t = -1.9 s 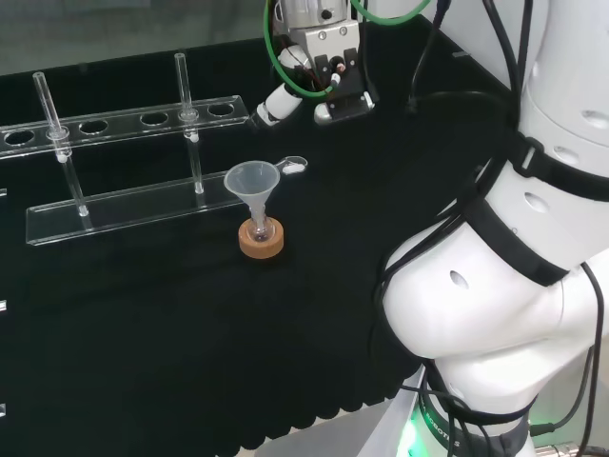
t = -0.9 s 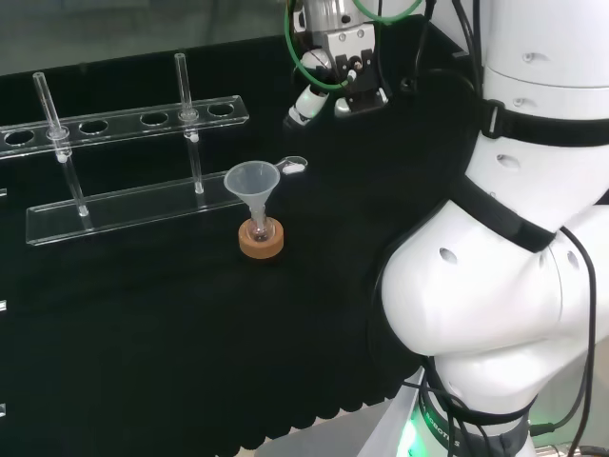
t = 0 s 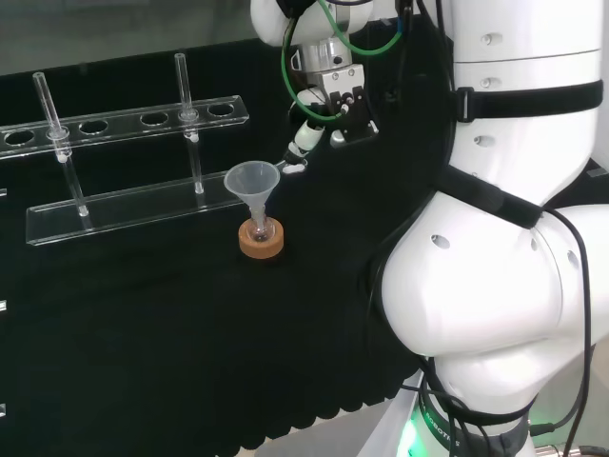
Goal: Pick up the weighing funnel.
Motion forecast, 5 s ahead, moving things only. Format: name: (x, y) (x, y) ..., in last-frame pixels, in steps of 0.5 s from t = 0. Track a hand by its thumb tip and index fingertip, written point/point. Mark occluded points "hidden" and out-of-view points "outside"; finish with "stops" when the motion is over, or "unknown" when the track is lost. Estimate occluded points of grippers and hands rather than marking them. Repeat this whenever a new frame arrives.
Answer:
white robot hand: (288, 161)/(336, 144) (288, 167)/(329, 151) (290, 171)/(325, 155) (290, 174)/(323, 158) (290, 177)/(321, 161) stops

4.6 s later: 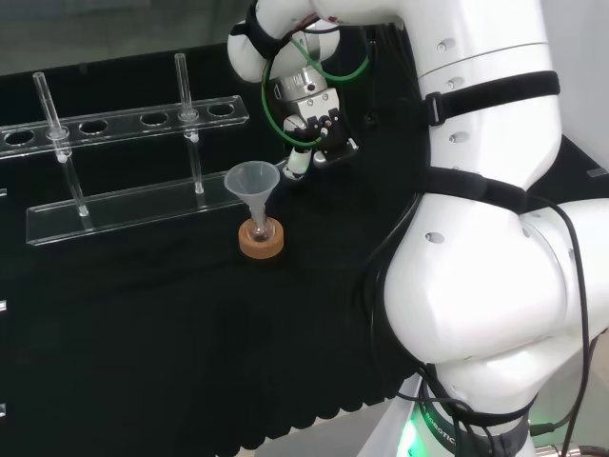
white robot hand: (289, 179)/(319, 163) (290, 179)/(319, 164) (298, 175)/(318, 165) (305, 177)/(322, 164) (306, 174)/(324, 162) (306, 179)/(325, 164) (298, 182)/(325, 163) (295, 183)/(325, 163) (290, 183)/(321, 165) (290, 180)/(315, 166) (299, 180)/(316, 168)

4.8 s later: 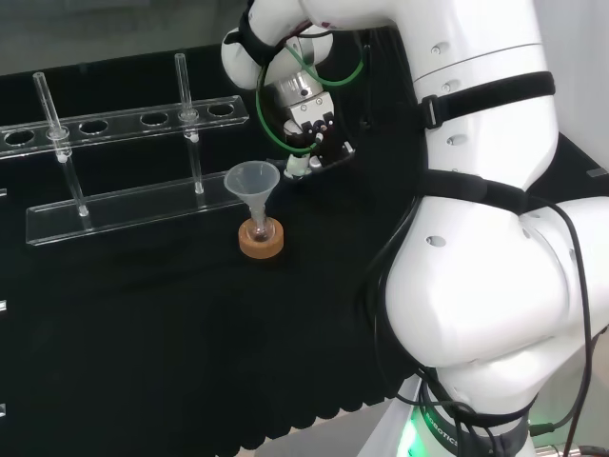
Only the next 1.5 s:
small glass weighing funnel: (291, 168) (302, 172) (312, 152) (318, 140)
white robot hand: (294, 178)/(313, 168) (306, 182)/(322, 169) (318, 162)/(335, 149) (325, 149)/(343, 137)

